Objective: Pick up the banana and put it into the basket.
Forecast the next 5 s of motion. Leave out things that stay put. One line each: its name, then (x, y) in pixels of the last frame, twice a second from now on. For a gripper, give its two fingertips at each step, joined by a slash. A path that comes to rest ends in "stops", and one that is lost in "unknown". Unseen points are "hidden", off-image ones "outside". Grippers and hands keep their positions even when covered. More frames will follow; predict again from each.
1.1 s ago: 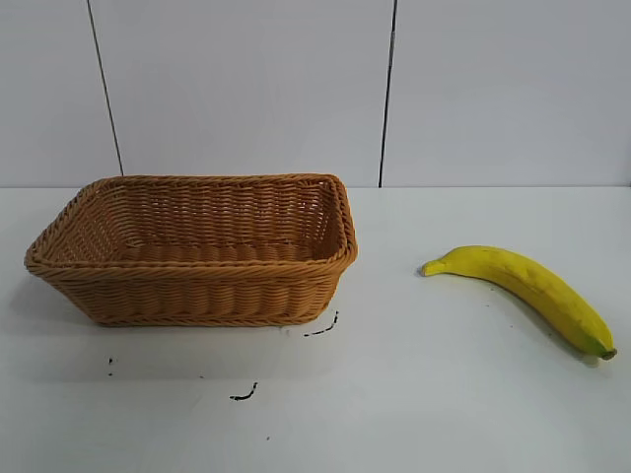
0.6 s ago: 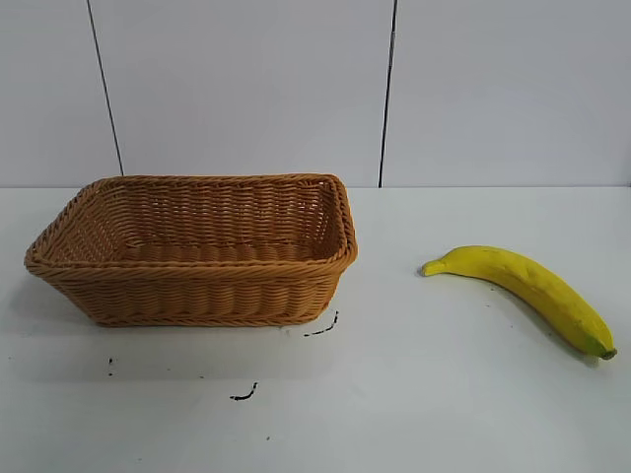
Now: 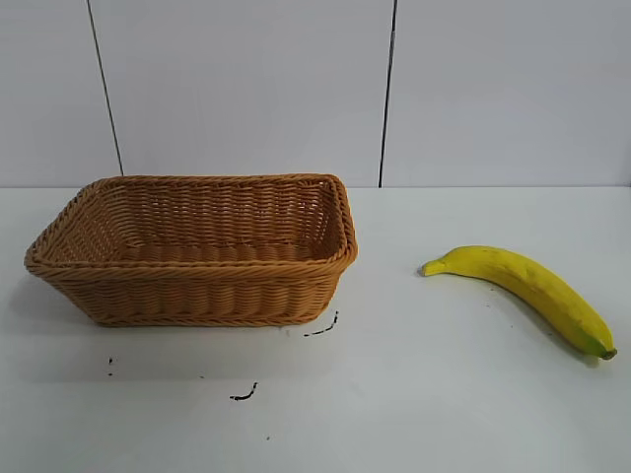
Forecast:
yellow banana: (528, 288) (528, 288) (528, 288) (528, 288) (528, 288) (527, 289) (525, 291) (535, 249) (495, 126) (354, 65) (251, 146)
black robot gripper: outside outside (629, 127)/(629, 103) (549, 167)/(615, 141) (513, 243)/(582, 216) (505, 301)/(562, 276) (518, 302)/(555, 281) (529, 261)/(565, 240) (491, 139)/(528, 120) (353, 84)/(386, 65) (248, 166)/(281, 150)

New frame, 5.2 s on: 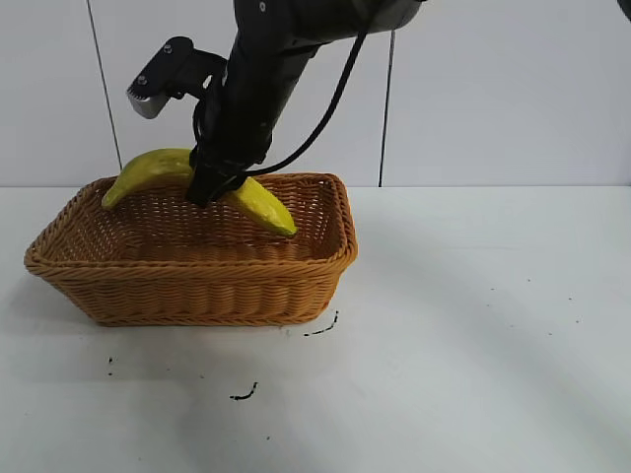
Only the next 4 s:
yellow banana: (201, 184) (196, 198) (211, 247) stops
black robot gripper: (198, 206)/(231, 190) (189, 205)/(226, 192) (186, 206)/(232, 179) (313, 119)/(380, 108) (487, 124)/(562, 120) (557, 121)/(607, 118) (594, 119)/(629, 117) outside outside

